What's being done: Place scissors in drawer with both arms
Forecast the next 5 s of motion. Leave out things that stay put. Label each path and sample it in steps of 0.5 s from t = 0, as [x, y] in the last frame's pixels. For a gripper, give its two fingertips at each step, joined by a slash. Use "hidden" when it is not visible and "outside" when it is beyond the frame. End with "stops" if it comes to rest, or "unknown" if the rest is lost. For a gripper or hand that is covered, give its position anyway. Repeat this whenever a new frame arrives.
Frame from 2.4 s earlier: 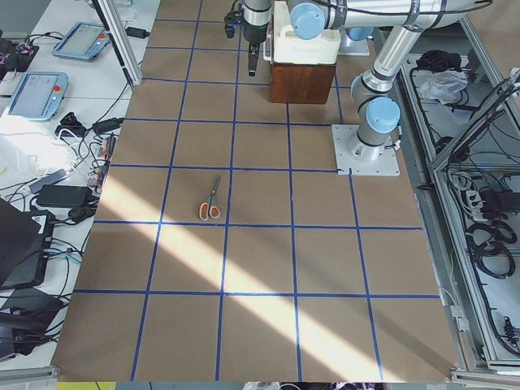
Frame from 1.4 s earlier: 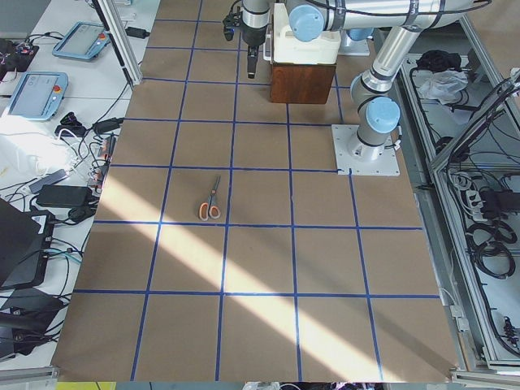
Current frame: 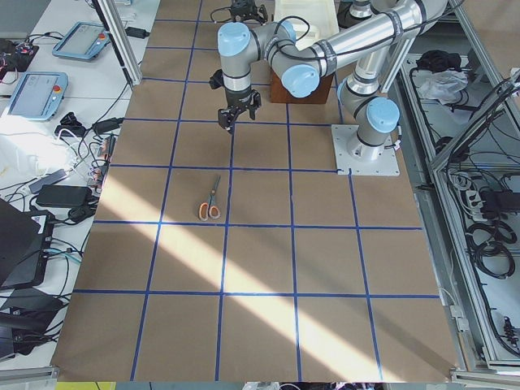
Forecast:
orange-handled scissors: [211, 200] [211, 200] [211, 200] [211, 200] [211, 200] [211, 200] [211, 200] [207, 190] [201, 179] [201, 162] [207, 133]
wooden drawer with white handle: [290, 54] [290, 54] [290, 54] [290, 54] [290, 54] [288, 54] [287, 54] [278, 54] [268, 54] [260, 54] [257, 54]
robot's left gripper: [232, 132]/[252, 119] [220, 155]/[244, 148] [212, 174]/[237, 172] [205, 188]/[228, 189] [201, 192]/[224, 195] [203, 196]/[225, 198] [205, 198]/[223, 199] [208, 200]/[217, 201] [199, 189]/[208, 190] [199, 159]/[208, 161] [205, 128]/[214, 130]
robot's right gripper: [264, 33]/[245, 36] [263, 43]/[245, 49] [265, 45]/[247, 51] [266, 46]/[248, 52] [269, 48]/[251, 54] [268, 50]/[253, 56] [264, 53]/[254, 57] [252, 54]/[241, 57] [242, 55]/[231, 58] [236, 55]/[225, 58] [230, 57]/[219, 59]

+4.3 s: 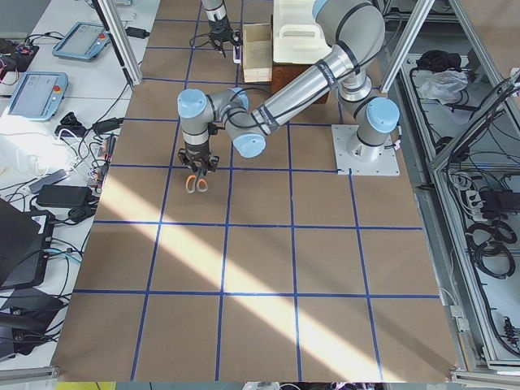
orange-handled scissors: [198, 173] [205, 145] [211, 116] [220, 94] [230, 76] [242, 60] [250, 51] [253, 51] [255, 53] [256, 56] [255, 59]
robot's left gripper: [197, 172]/[206, 174] [203, 140]/[212, 142] [209, 113]/[218, 115] [216, 96]/[225, 97] [224, 78]/[233, 79] [237, 61]/[245, 61] [246, 52]/[254, 52] [249, 53]/[257, 53] [252, 55]/[259, 54] [253, 57]/[261, 57] [245, 51]/[264, 51]
robot's right gripper: [238, 55]/[227, 58] [233, 56]/[221, 59] [229, 57]/[217, 59] [230, 45]/[212, 46] [232, 19]/[215, 13] outside outside outside stops

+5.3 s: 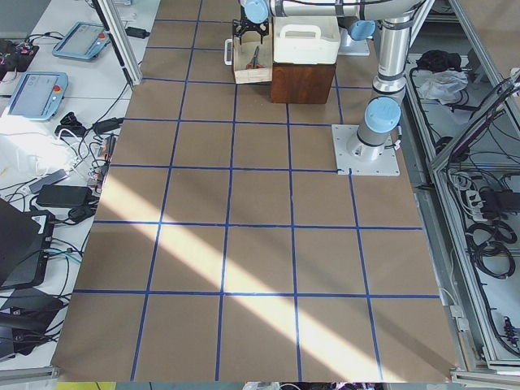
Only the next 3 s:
robot's left gripper: [242, 44]/[261, 43] [235, 39]/[253, 31] [234, 52]/[244, 37] [236, 66]/[237, 48] [240, 70]/[240, 53] [244, 66]/[245, 50] [246, 63]/[247, 46]

